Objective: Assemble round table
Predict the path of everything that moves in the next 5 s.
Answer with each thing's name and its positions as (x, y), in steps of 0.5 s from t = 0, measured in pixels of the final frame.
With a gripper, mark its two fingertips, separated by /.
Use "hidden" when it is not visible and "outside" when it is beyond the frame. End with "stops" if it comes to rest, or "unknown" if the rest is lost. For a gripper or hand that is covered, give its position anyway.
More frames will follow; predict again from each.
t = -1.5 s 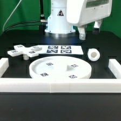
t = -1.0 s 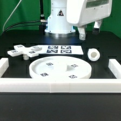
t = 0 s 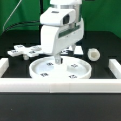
white round tabletop: (60, 69) (61, 69) (61, 69) (66, 70) (76, 71) (83, 71) stops
gripper: (60, 62)/(70, 56) (56, 70)/(66, 62) (58, 68)/(64, 64) (59, 68)/(65, 64) (76, 70)/(80, 65) (80, 71)/(85, 66) (77, 67)/(85, 59) (74, 50)/(86, 46) (74, 50)/(88, 46) (80, 49)/(99, 48) (81, 49)/(101, 49)

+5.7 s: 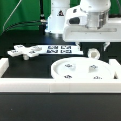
white cylindrical table leg: (94, 54) (94, 54) (94, 54) (94, 54) (93, 50) (92, 42) (90, 37) (89, 36) (87, 39) (85, 42) (83, 45)
gripper: (83, 50)/(101, 50) (84, 52)/(102, 52) (83, 54)/(101, 54) (84, 56)/(101, 55) (87, 56)/(98, 56) (86, 44)/(97, 43) (85, 40)/(97, 39) (83, 36)/(96, 33) (80, 37)/(93, 35) (77, 34)/(91, 32) (74, 38)/(87, 37)

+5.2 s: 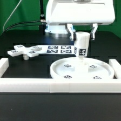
white cylindrical table leg: (82, 46) (83, 47) (84, 48) (84, 50) (84, 51) (85, 51) stops
gripper: (76, 40)/(89, 40) (78, 42)/(91, 42) (78, 43)/(91, 42) (78, 46)/(91, 45) (76, 46)/(91, 46) (73, 42)/(93, 42) (72, 35)/(93, 34) (77, 36)/(97, 34) (79, 39)/(97, 36) (79, 42)/(96, 39) (80, 45)/(96, 42)

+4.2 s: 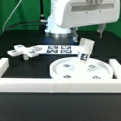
white cylindrical table leg: (85, 51) (85, 51) (85, 51) (85, 51) (85, 51) (84, 51) (83, 51) (83, 52) (85, 52) stops
gripper: (79, 41)/(96, 38) (80, 43)/(96, 40) (79, 46)/(95, 42) (79, 46)/(89, 44) (79, 46)/(91, 44) (78, 45)/(91, 45) (78, 45)/(90, 45) (79, 44)/(89, 46) (76, 45)/(95, 46) (75, 46)/(97, 45) (79, 47)/(98, 44)

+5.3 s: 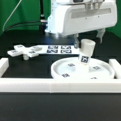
white round tabletop: (83, 71) (83, 71) (83, 71) (82, 71) (80, 71) (79, 71) (79, 71) (82, 71) stops
white cylindrical table leg: (86, 52) (86, 52) (86, 52) (86, 52) (83, 52) (81, 52) (80, 52) (80, 52) (81, 52) (82, 52) (82, 52)
gripper: (80, 48)/(96, 44) (86, 50)/(94, 45) (87, 51)/(89, 46) (86, 51)/(87, 47) (79, 51)/(85, 47) (77, 51)/(87, 48) (73, 50)/(86, 48) (74, 49)/(88, 48) (75, 49)/(86, 48) (79, 48)/(85, 48) (70, 49)/(87, 48)

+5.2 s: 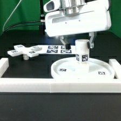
white round tabletop: (83, 71) (83, 71) (83, 71) (83, 71) (83, 71) (83, 71) (82, 71) (79, 71) (80, 71) (83, 70) (83, 70)
gripper: (70, 49)/(89, 48) (71, 49)/(92, 47) (76, 51)/(95, 47) (77, 53)/(92, 48) (81, 53)/(90, 47) (83, 54)/(89, 48) (84, 54)/(86, 49) (81, 54)/(83, 50) (78, 54)/(86, 50) (78, 53)/(91, 52) (76, 53)/(90, 52)

